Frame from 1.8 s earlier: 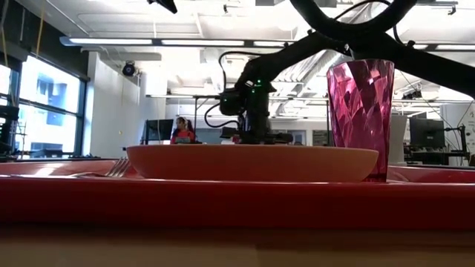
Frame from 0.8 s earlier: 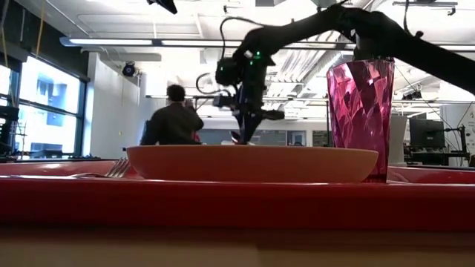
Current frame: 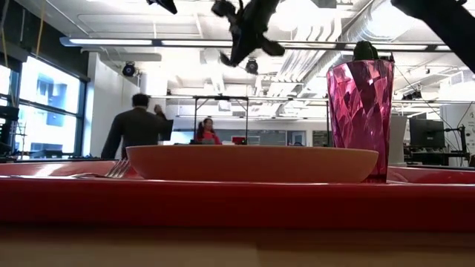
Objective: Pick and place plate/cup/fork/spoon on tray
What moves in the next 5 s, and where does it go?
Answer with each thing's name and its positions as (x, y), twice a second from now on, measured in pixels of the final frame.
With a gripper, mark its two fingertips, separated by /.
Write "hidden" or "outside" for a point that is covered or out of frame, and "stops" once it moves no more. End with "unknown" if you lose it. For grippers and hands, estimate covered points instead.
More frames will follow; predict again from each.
metal spoon: (229, 60) (255, 28) hidden hidden hidden hidden hidden (113, 70) (109, 111) (91, 146) (91, 146)
robot's left gripper: (176, 14)/(176, 14) (176, 15)/(176, 15) (176, 15)/(176, 15) (175, 15)/(175, 15) (169, 21)/(169, 21) (160, 24)/(160, 24) (156, 25)/(156, 25) stops
robot's right gripper: (231, 67)/(231, 67) (249, 30)/(249, 30) (276, 1)/(276, 1) outside outside outside outside (124, 72)/(124, 72) (122, 109)/(122, 109) (113, 144)/(113, 144) (114, 147)/(114, 147)

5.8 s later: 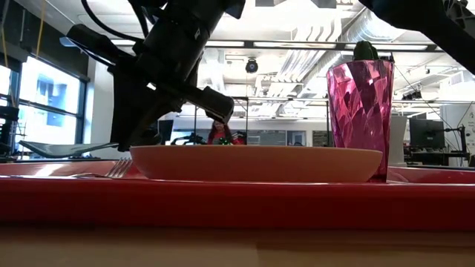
metal spoon: (91, 147) (98, 158) (105, 168) (108, 173) stops
robot's left gripper: (155, 25)/(155, 25) (155, 25)/(155, 25) (155, 25)/(155, 25) (164, 23)/(164, 23) (176, 17)/(176, 17) outside outside outside (140, 16)/(140, 16) (116, 55)/(116, 55) (111, 57)/(111, 57)
robot's right gripper: (117, 147)/(117, 147) (112, 144)/(123, 150) (108, 119)/(119, 127) (140, 25)/(149, 33) outside outside outside outside outside outside outside

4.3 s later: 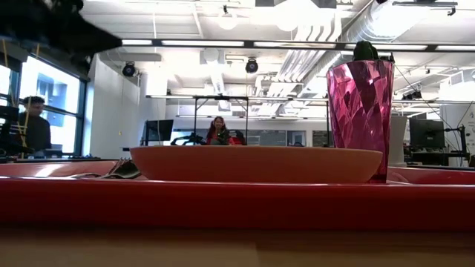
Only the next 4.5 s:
robot's left gripper: (123, 41)/(123, 41) (111, 57)/(111, 57) stops
robot's right gripper: outside outside outside (375, 27)/(372, 35) (380, 50)/(375, 58) (380, 61)/(375, 69) stops

